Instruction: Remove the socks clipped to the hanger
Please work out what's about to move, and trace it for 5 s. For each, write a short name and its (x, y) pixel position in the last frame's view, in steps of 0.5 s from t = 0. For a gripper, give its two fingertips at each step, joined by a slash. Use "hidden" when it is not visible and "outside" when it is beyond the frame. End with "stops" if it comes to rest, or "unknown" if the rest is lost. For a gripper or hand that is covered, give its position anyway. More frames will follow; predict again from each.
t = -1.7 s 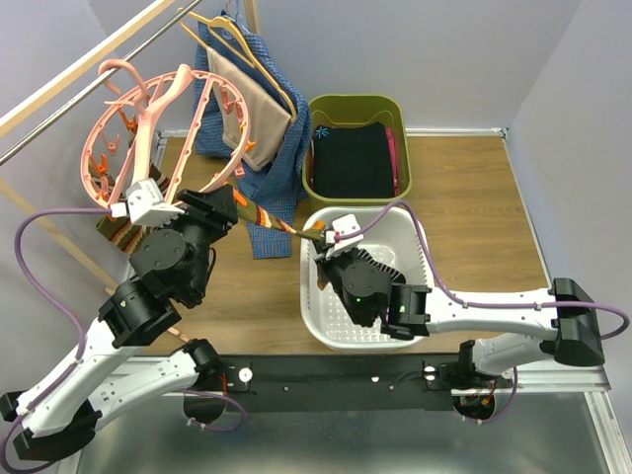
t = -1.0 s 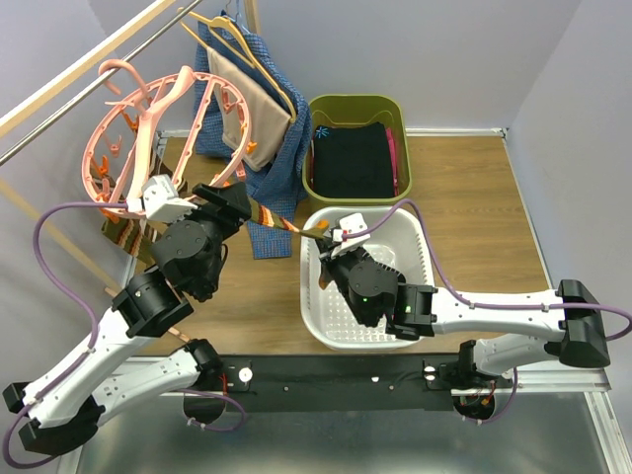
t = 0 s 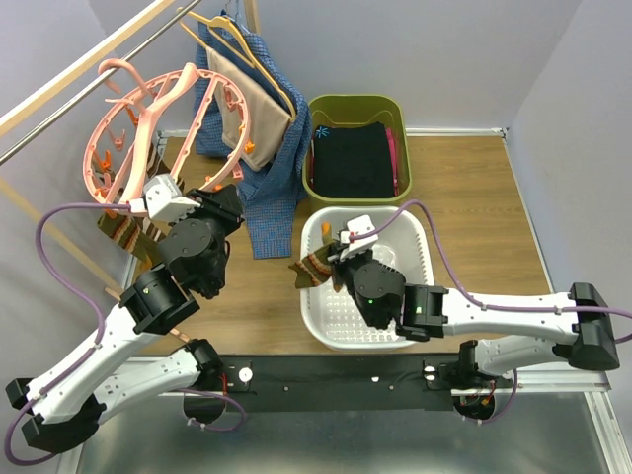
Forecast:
olive striped sock: (318, 263) (359, 258) (370, 268) (362, 286) (355, 298) stops
robot's left gripper: (223, 189)/(228, 185) (222, 190)/(226, 186) (228, 189)/(232, 185) (235, 186)/(240, 183) (236, 186)/(241, 182) (238, 186)/(242, 182) (240, 185)/(244, 182) (240, 185)/(244, 182) (237, 185)/(242, 182) (228, 192)/(243, 181) (196, 209)/(208, 204)
robot's right gripper: (329, 239)/(329, 239) (389, 224)/(389, 224) (369, 253)/(369, 253) (349, 281)/(375, 270) (297, 254)/(326, 234) (252, 234)/(266, 215) (247, 219)/(256, 201) (237, 212)/(243, 199) (236, 205)/(238, 200) (237, 203)/(239, 198) (242, 195)/(244, 190)

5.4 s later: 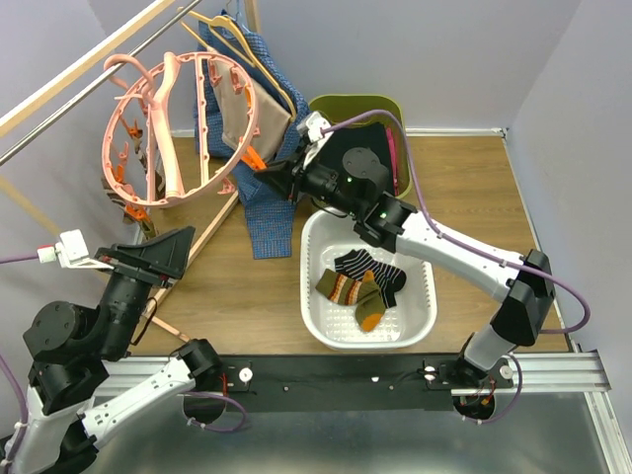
pink round clip hanger: (178, 128) (193, 114) (199, 109) (195, 114) (192, 119) (193, 121) (195, 121) (184, 121) stops
olive striped sock: (144, 227) (171, 225) (183, 227) (181, 232) hidden hidden (160, 219) (150, 216) stops
brown striped sock: (150, 173) (160, 166) (165, 163) (162, 158) (158, 151) (158, 152) (160, 149) (153, 144) (151, 143) (154, 147) (154, 148)
brown striped sock: (120, 195) (142, 189) (150, 186) (147, 185) hidden hidden (143, 176) (131, 169) stops
robot's left gripper: (177, 229)/(190, 226) (166, 244)/(182, 238) (187, 236)/(207, 227) (138, 196)/(166, 194) (191, 167)/(228, 165) (194, 181)/(217, 171) (233, 166)/(258, 156) (234, 158)/(259, 148) (236, 150)/(262, 141) (248, 144)/(273, 139) (264, 144)/(288, 139)
robot's right gripper: (256, 171)/(259, 167) (275, 138)/(279, 135) (274, 141)/(277, 138) (271, 151)/(274, 147) (270, 158)/(272, 154) (270, 164)/(272, 160) (272, 166)/(274, 162) (274, 184)/(287, 163) (258, 251)/(273, 223) (216, 262)/(229, 234) (178, 255)/(192, 227)

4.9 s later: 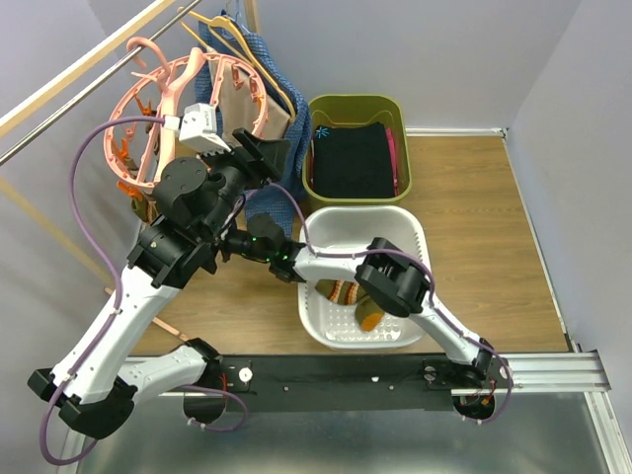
olive striped sock: (150, 216) (153, 217) (161, 231) (166, 262) (180, 288) (217, 273) (245, 257) (257, 250) (259, 250) (259, 250) (266, 259)
brown striped sock: (153, 148) (156, 148) (157, 148) (148, 158) (141, 178) (137, 185) stops
robot's left gripper: (261, 144)/(285, 139) (265, 142)/(288, 138) (256, 140)/(280, 138) (167, 150)/(184, 160) (131, 182)/(147, 192) (169, 199)/(189, 200) (195, 213)/(217, 205) (205, 215)/(224, 203) (201, 207)/(216, 195) (202, 195)/(215, 185) (206, 186)/(206, 186)
robot's right gripper: (186, 258)/(200, 229) (167, 237)/(182, 220) (180, 251)/(180, 251) (158, 271)/(158, 271) (174, 304)/(174, 304) (220, 293)/(220, 293) (252, 271)/(252, 271) (265, 260)/(265, 260) (267, 259)/(267, 259) (270, 262)/(270, 262) (270, 263)/(270, 263)

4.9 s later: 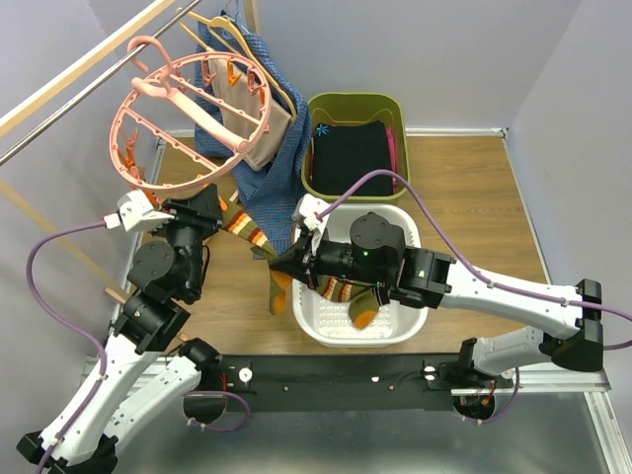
pink round clip hanger: (189, 119) (187, 119) (191, 122) (187, 128) (176, 138) (180, 141) (182, 141) (181, 141) (180, 142) (176, 144) (174, 145)
olive striped sock: (260, 251) (282, 280) (330, 210) (392, 204) (352, 265) (344, 275) stops
brown striped sock: (138, 183) (136, 183) (139, 183) (147, 196) (159, 211) (173, 240) (170, 242) (169, 247) (170, 246) (168, 255) (172, 250)
brown striped sock: hidden hidden hidden hidden (146, 248) (152, 241) (148, 228) (148, 230) (149, 236) (148, 256) (140, 249)
robot's left gripper: (204, 189)/(211, 184) (205, 187)/(206, 186) (195, 181)/(196, 180) (185, 177)/(186, 177) (158, 172)/(159, 171) (179, 182)/(180, 182) (189, 190)/(190, 190) (190, 190)/(191, 190) (195, 191)/(196, 191) (189, 194)/(190, 194) (221, 168)/(223, 168)
robot's right gripper: (270, 263)/(270, 263) (278, 259)/(278, 259) (345, 176)/(345, 176) (373, 202)/(373, 202) (349, 250)/(351, 249) (316, 241)/(344, 227) (270, 168)/(297, 140) (246, 165)/(264, 146) (247, 143)/(252, 139) (243, 118)/(243, 118) (243, 111)/(243, 111)

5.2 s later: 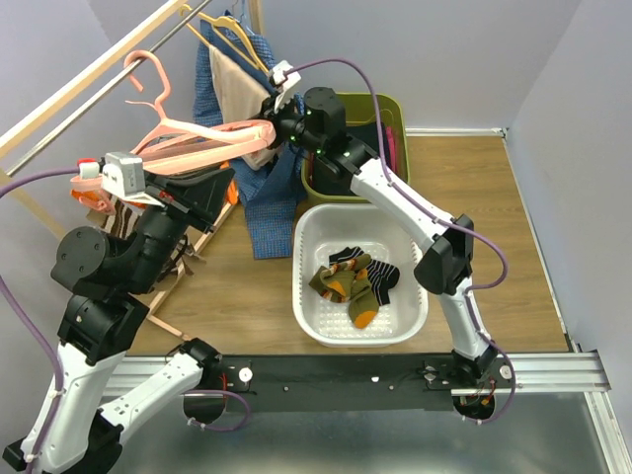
pink round clip hanger: (173, 145) (171, 146) (194, 141) (195, 141) (192, 142) (192, 142) (193, 142) (179, 126) (164, 153) (161, 144) (160, 145)
brown striped sock: (177, 244) (195, 247) (194, 236) (191, 245) (190, 243) (190, 240) (188, 238) (210, 274) (237, 295) (260, 278) (263, 270)
brown striped sock: (135, 235) (133, 232) (152, 226) (149, 228) (146, 227) (143, 225) (143, 225) (158, 262) hidden (178, 286) (174, 288)
robot's left gripper: (230, 165)/(231, 166) (237, 161)/(238, 162) (240, 162)/(242, 162) (241, 164)/(242, 165) (239, 167)/(240, 167) (237, 168)/(238, 169) (237, 169)/(238, 169) (217, 178)/(244, 189) (197, 202)/(223, 213) (203, 213)/(230, 205) (188, 221)/(214, 207)
robot's right gripper: (242, 125)/(242, 125) (252, 140)/(270, 129) (306, 153)/(341, 143) (313, 217)/(344, 201) (226, 285)/(241, 251) (169, 271)/(189, 233) (183, 242)/(184, 241) (198, 276)/(198, 276) (237, 317)/(237, 317) (260, 288)/(260, 288) (269, 271)/(269, 271)

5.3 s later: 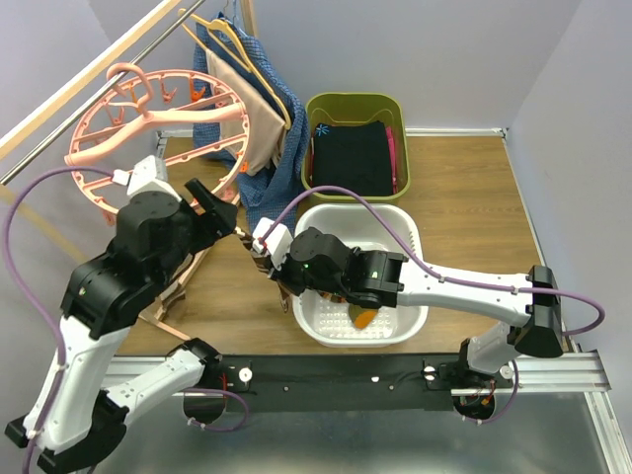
pink round clip hanger: (159, 145) (161, 146) (159, 144) (158, 144) (166, 141) (179, 136) (190, 134) (183, 138) (197, 131) (208, 125) (211, 123)
brown striped sock: (266, 266) (265, 266) (263, 267) (284, 275) (328, 270) (377, 256) (375, 253) stops
brown striped sock: (172, 288) (190, 279) (173, 276) (172, 276) (174, 269) (177, 260) (180, 262) (166, 273) (185, 267) (196, 259) (191, 252)
robot's left gripper: (206, 221)/(234, 207) (205, 220)/(225, 207) (202, 218)/(212, 210) (201, 215)/(206, 210) (199, 212)/(205, 208) (204, 197)/(209, 193) (210, 185)/(215, 182) (209, 181)/(213, 178) (225, 176)/(229, 173) (241, 167)/(244, 164) (239, 169)/(242, 165)
robot's right gripper: (270, 270)/(270, 270) (270, 270)/(270, 270) (268, 273)/(268, 273) (295, 268)/(295, 268) (376, 193)/(376, 193) (390, 243)/(391, 242) (353, 238)/(387, 225) (302, 210)/(328, 185) (229, 260)/(240, 228) (180, 273)/(193, 239) (189, 256)/(199, 246)

